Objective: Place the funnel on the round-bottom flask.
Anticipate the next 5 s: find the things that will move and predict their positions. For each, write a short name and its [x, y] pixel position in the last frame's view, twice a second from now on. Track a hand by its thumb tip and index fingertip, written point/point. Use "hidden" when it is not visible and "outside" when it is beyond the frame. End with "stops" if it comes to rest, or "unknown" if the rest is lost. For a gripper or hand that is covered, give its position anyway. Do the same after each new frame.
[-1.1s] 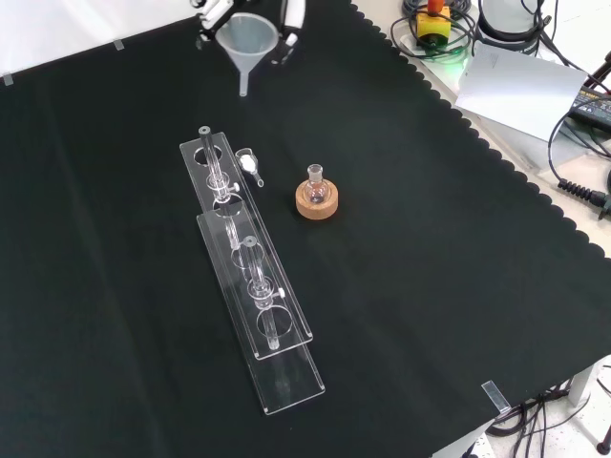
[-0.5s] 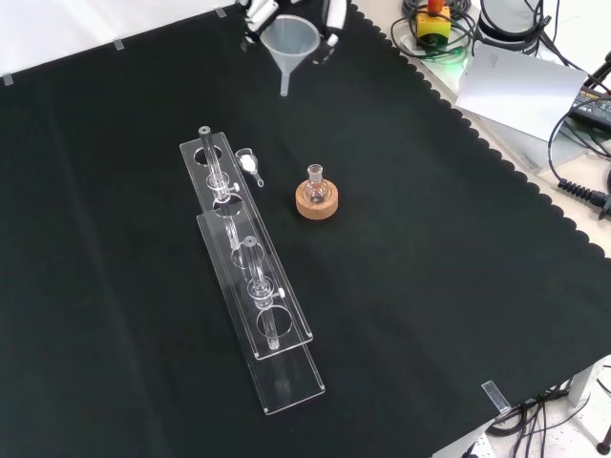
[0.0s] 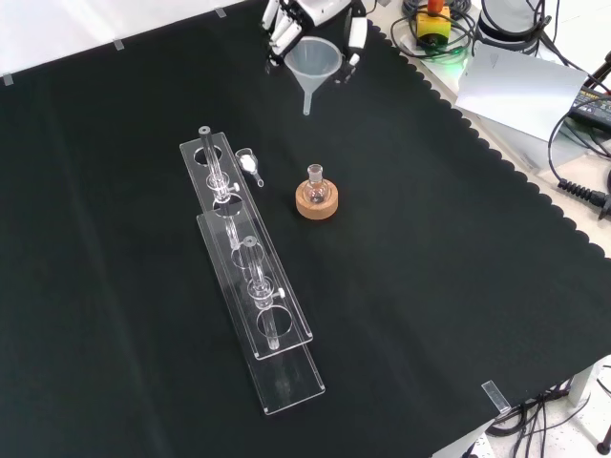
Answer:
translucent plastic funnel: [312, 67] [322, 94] [326, 108] [324, 118] [320, 125] [318, 129] [316, 133] [313, 134] [312, 136] [312, 140] [313, 142]
white five-fingered robot hand: [341, 80]/[270, 68] [349, 105]/[284, 99] [353, 118]/[288, 116] [352, 129]/[287, 128] [348, 136]/[283, 134] [346, 140]/[280, 138] [344, 142]/[279, 141] [341, 143]/[276, 142] [341, 146]/[276, 146] [341, 148]/[276, 149] [342, 150]/[277, 152]

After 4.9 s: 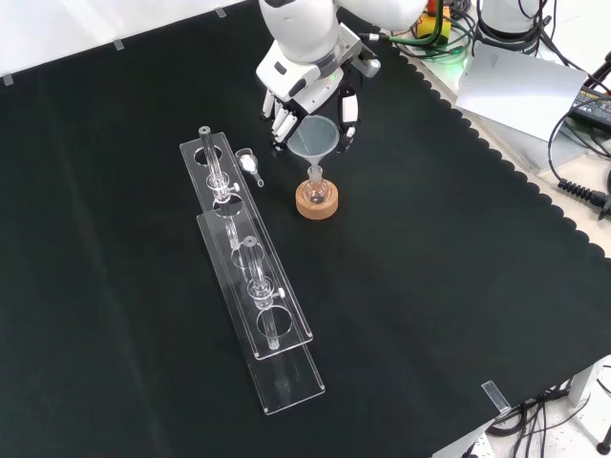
white five-fingered robot hand: [342, 150]/[277, 152] [343, 152]/[278, 154] [343, 150]/[280, 152] [344, 148]/[281, 150] [342, 148]/[278, 150] [343, 149]/[279, 152] [344, 150]/[280, 153] [343, 149]/[270, 160] [348, 149]/[270, 161] [354, 143]/[271, 152] [353, 133]/[272, 141]

